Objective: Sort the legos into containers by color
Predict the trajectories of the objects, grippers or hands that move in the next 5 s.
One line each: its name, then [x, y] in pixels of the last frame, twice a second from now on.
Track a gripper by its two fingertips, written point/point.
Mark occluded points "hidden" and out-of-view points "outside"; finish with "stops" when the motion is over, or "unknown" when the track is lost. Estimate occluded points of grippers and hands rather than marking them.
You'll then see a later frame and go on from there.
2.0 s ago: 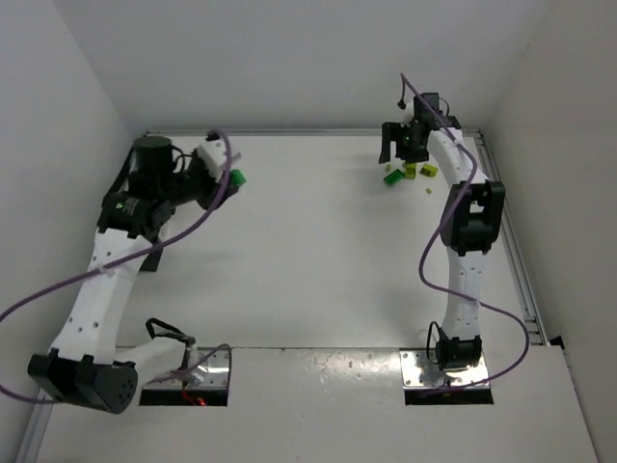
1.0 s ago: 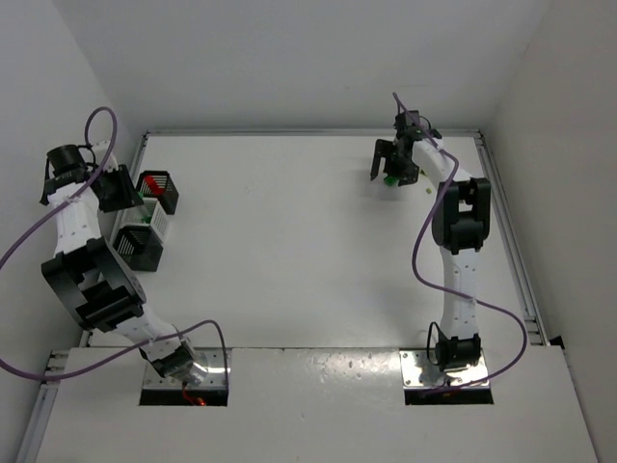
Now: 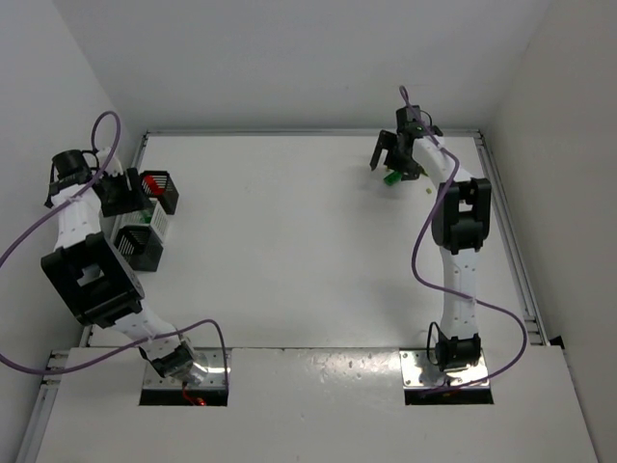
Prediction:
long green lego brick: [393, 177] [393, 177] [393, 177] [393, 177] [395, 181] [359, 209] [312, 227] [285, 246] hidden [190, 206] [144, 209]
robot's left gripper: [130, 209]/[151, 205] [129, 181]/[152, 181] [133, 183]/[155, 184] [132, 183]/[155, 183] [134, 183]/[157, 183] [176, 198]/[193, 201] [253, 242]/[261, 242] [267, 241]/[274, 239] [270, 240]/[271, 240] [217, 218]/[219, 217] [126, 197]/[130, 196]
robot's right gripper: [376, 169]/[402, 178] [371, 164]/[398, 173] [380, 174]/[406, 184] [386, 175]/[407, 183] [397, 179]/[404, 182] [359, 208]/[366, 208] [304, 230]/[308, 226] [275, 248]/[278, 241] [269, 248]/[272, 240] [293, 236]/[310, 209] [336, 231]/[358, 211]

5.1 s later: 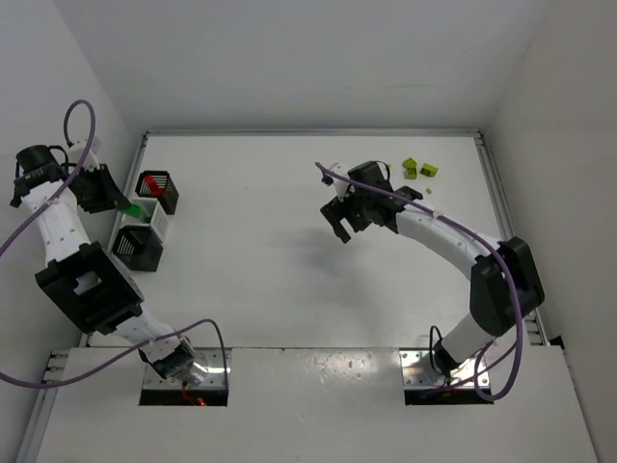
long green lego brick: [131, 210] [131, 211] [143, 216] [146, 217] [146, 217] [146, 217] hidden hidden hidden hidden [146, 217]
lime rectangular lego brick: [429, 170] [429, 170] [429, 170] hidden [429, 170] hidden hidden [407, 189] [336, 221] [295, 227] [281, 236]
tiny lime lego piece: [428, 190] [428, 190] hidden [428, 190] [428, 190] [428, 190] [435, 199] [443, 211] hidden hidden [444, 213]
robot's left gripper: [123, 203]/[127, 202] [127, 199]/[132, 198] [126, 198]/[139, 195] [146, 142]/[182, 152] [174, 157]/[203, 171] [175, 159]/[203, 171] [174, 162]/[203, 173] [206, 194]/[228, 204] [257, 214]/[269, 216] [273, 224]/[283, 219] [277, 230]/[284, 223]
robot's right gripper: [338, 231]/[360, 212] [348, 230]/[371, 214] [365, 225]/[389, 215] [412, 163]/[438, 161] [430, 165]/[446, 160] [423, 173]/[442, 166] [428, 173]/[432, 171] [410, 186]/[413, 183] [336, 230]/[337, 226] [300, 233]/[301, 228] [287, 240]/[288, 234]

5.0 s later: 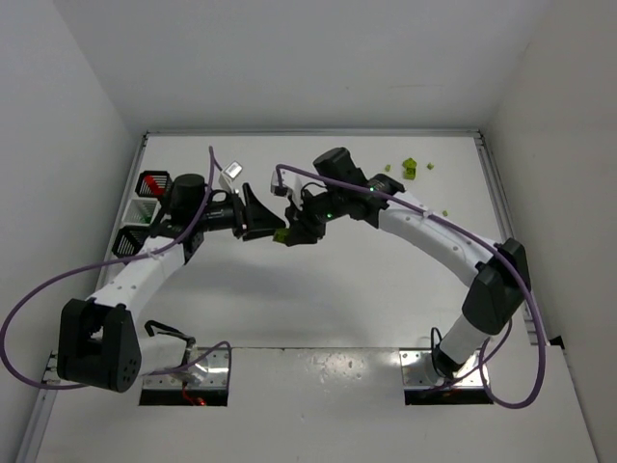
lime rectangular lego brick: [281, 235] [280, 241] [277, 238] [237, 222] [155, 200] [113, 241] [123, 240] [134, 240] [138, 253] stops
robot's left gripper: [277, 230]/[284, 223] [279, 234]/[281, 231] [278, 237]/[281, 233] [257, 226]/[261, 222] [137, 200]/[149, 198] [102, 245]/[116, 242] [114, 240]/[126, 238] [120, 231]/[140, 229] [113, 205]/[138, 204] [132, 185]/[158, 185] [142, 191]/[166, 188]
robot's right gripper: [287, 240]/[288, 234] [287, 243]/[288, 238] [286, 239]/[287, 234] [289, 240]/[297, 216] [359, 230]/[376, 213] [372, 233]/[391, 223] [380, 231]/[399, 223] [397, 224]/[418, 219] [427, 162]/[447, 161] [418, 166]/[437, 166] [402, 172]/[421, 172]

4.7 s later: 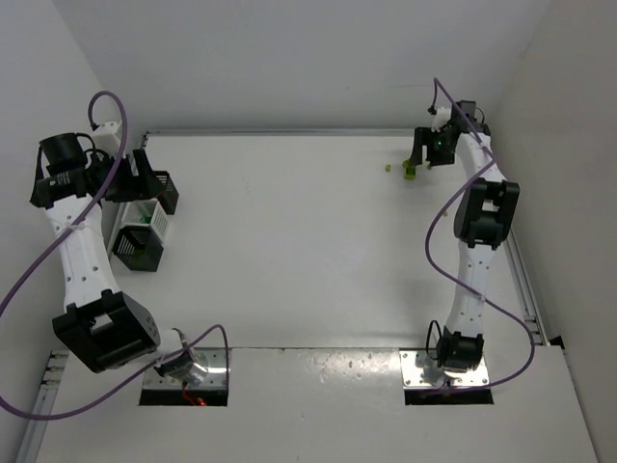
lime square lego brick: [410, 173] [410, 173] [412, 175] [361, 207] [301, 221] [258, 239] [249, 241] [235, 243] [139, 226] [121, 246] [133, 250]
robot's left gripper: [138, 188]/[164, 186] [143, 192]/[167, 189] [142, 192]/[166, 190] [179, 211]/[197, 212] [240, 235]/[243, 233] [251, 240]/[255, 236] [256, 243]/[257, 242] [234, 232]/[236, 232] [134, 217]/[140, 216] [115, 238]/[122, 237] [111, 237]/[130, 234]
robot's right gripper: [411, 164]/[430, 164] [403, 175]/[420, 175] [411, 177]/[418, 176] [357, 207]/[362, 203] [298, 230]/[301, 223] [261, 246]/[262, 238] [255, 256]/[257, 247] [273, 239]/[281, 220] [365, 214]/[383, 199] [387, 206]/[406, 199] [398, 192]/[416, 189]

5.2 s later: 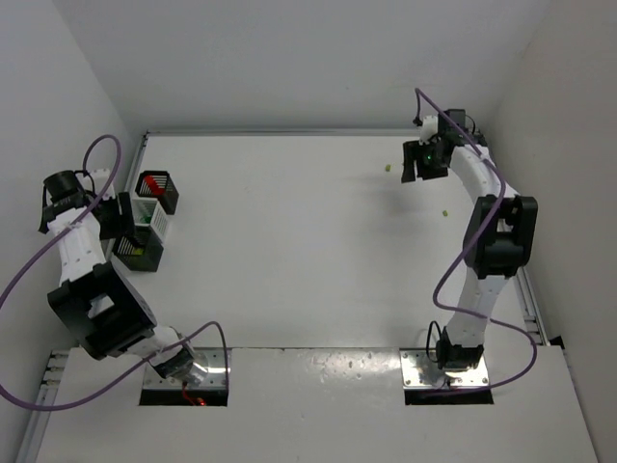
lime square lego brick: hidden [410, 164] [410, 164] [409, 166] [397, 192] [310, 206] [267, 235] [243, 238] [230, 230] [173, 207] [131, 230]
robot's left gripper: [109, 235]/[135, 231] [119, 182]/[147, 182] [135, 192]/[159, 189] [135, 188]/[159, 184] [157, 197]/[181, 200] [227, 239]/[233, 242] [244, 236]/[247, 231] [255, 235]/[257, 232] [250, 232]/[251, 231] [167, 194]/[173, 193] [120, 223]/[130, 223]
robot's right gripper: [405, 179]/[423, 177] [405, 155]/[426, 152] [401, 162]/[422, 157] [404, 166]/[415, 162] [394, 189]/[400, 187] [309, 220]/[311, 213] [261, 238]/[262, 229] [250, 244]/[252, 235] [248, 240]/[250, 230] [325, 208]/[338, 190] [386, 200]/[402, 191]

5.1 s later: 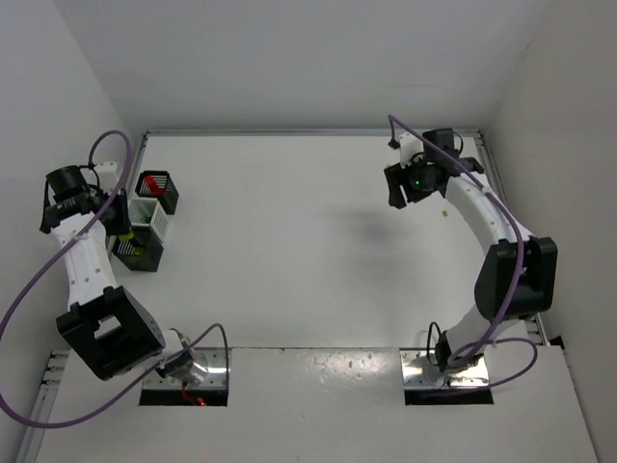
lime square lego brick: [125, 234] [124, 240] [137, 248] [138, 248] hidden hidden hidden hidden hidden hidden hidden
tiny lime lego piece: hidden hidden hidden [430, 166] hidden hidden hidden hidden hidden [314, 220] [297, 240]
robot's left gripper: [119, 227]/[129, 227] [117, 234]/[131, 233] [108, 201]/[144, 200] [171, 160]/[202, 172] [212, 168]/[240, 180] [212, 162]/[241, 172] [215, 164]/[243, 173] [216, 165]/[244, 173] [231, 205]/[250, 213] [257, 217]/[266, 225] [275, 235]/[282, 231]
robot's right gripper: [391, 202]/[408, 193] [407, 199]/[424, 193] [422, 184]/[438, 182] [426, 163]/[442, 161] [425, 174]/[440, 171] [427, 174]/[439, 172] [429, 169]/[439, 168] [431, 167]/[433, 167] [387, 177]/[388, 177] [312, 230]/[313, 229] [299, 237]/[299, 236]

